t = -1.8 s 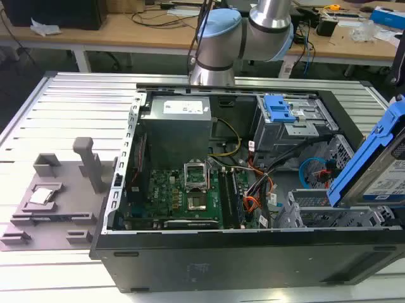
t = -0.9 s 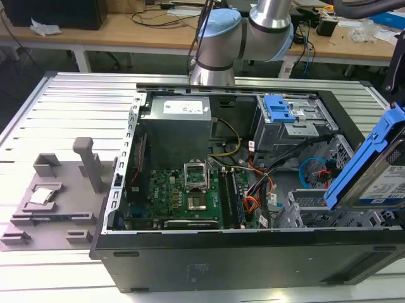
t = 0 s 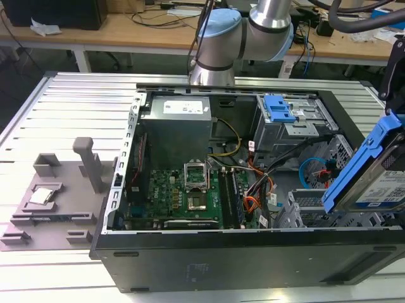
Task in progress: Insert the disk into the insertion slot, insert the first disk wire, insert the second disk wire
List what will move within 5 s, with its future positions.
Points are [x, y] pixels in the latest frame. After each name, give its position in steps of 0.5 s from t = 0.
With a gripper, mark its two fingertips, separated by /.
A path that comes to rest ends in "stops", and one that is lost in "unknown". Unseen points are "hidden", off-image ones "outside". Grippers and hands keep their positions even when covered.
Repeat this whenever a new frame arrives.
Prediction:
hard disk in blue caddy: [390, 169] [388, 171] [387, 172] [385, 174] [383, 173] [381, 172] [379, 171] [377, 169] [372, 166] [366, 163] [361, 160]
gripper: [376, 145]/[389, 164] [373, 148]/[387, 167] [372, 150]/[385, 169] [371, 151]/[383, 170] [368, 152]/[380, 171] [364, 153]/[377, 172] [362, 152]/[374, 171] [359, 148]/[370, 166] [352, 146]/[363, 164] [347, 142]/[357, 159] [339, 139]/[349, 155]

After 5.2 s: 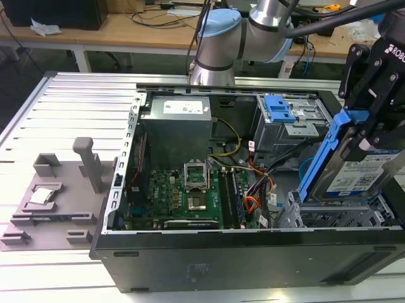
hard disk in blue caddy: [359, 159] [354, 161] [352, 162] [351, 165] [348, 169] [346, 173] [344, 176] [337, 188] [330, 201] [323, 213] [323, 213]
gripper: [337, 139]/[346, 155] [332, 140]/[341, 157] [330, 141]/[339, 158] [327, 145]/[336, 161] [325, 149]/[333, 165] [322, 155]/[330, 171] [320, 157]/[328, 173] [320, 157]/[328, 174] [319, 155]/[329, 176] [321, 159]/[326, 172] [323, 166]/[323, 166]

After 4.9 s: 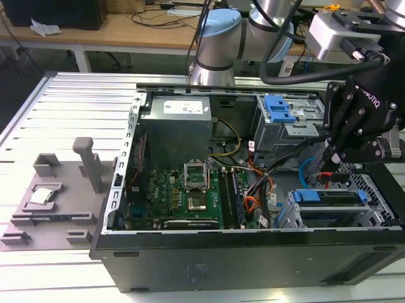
gripper: [323, 166]/[323, 166] [323, 166]/[323, 166] [334, 165]/[334, 166] [351, 165]/[351, 165] [362, 165]/[362, 165] [368, 165]/[368, 166] [370, 167]/[370, 167] [371, 169]/[371, 169] [371, 169]/[371, 169] [371, 169]/[371, 169] [369, 165]/[373, 173]

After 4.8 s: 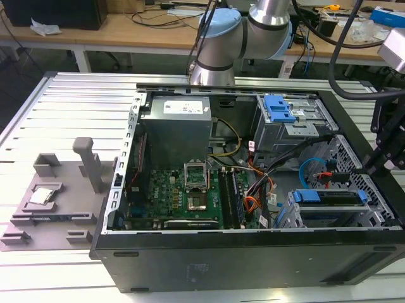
gripper: [370, 167]/[372, 171] [366, 161]/[376, 176] [356, 163]/[365, 177] [342, 168]/[349, 182] [338, 172]/[345, 186] [340, 177]/[342, 181] [340, 177]/[342, 181] [341, 181]/[343, 185] stops

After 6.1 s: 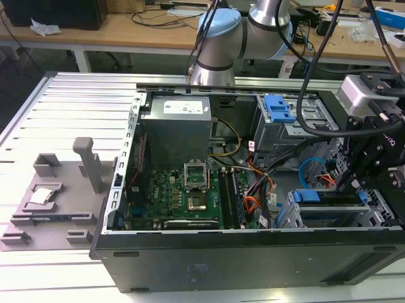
gripper: [342, 185]/[343, 188] [341, 186]/[343, 190] [341, 187]/[342, 190] [340, 188]/[342, 191] [339, 188]/[341, 192] [342, 183]/[346, 190] [349, 173]/[351, 176] [357, 164]/[357, 164] stops

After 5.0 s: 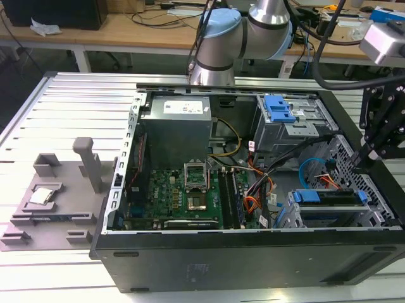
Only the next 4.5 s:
blue SATA data wire: [315, 170] [315, 170] [315, 170] [315, 170] [315, 170] [316, 170] [316, 172] [317, 176] [318, 179] [318, 179]
gripper: [358, 162]/[359, 163] [351, 156]/[358, 167] [336, 155]/[342, 165] [324, 160]/[330, 170] [322, 160]/[328, 171] [324, 164]/[326, 167] [326, 168]/[328, 171] [328, 178]/[331, 182] [330, 185]/[332, 188] [328, 186]/[330, 190]

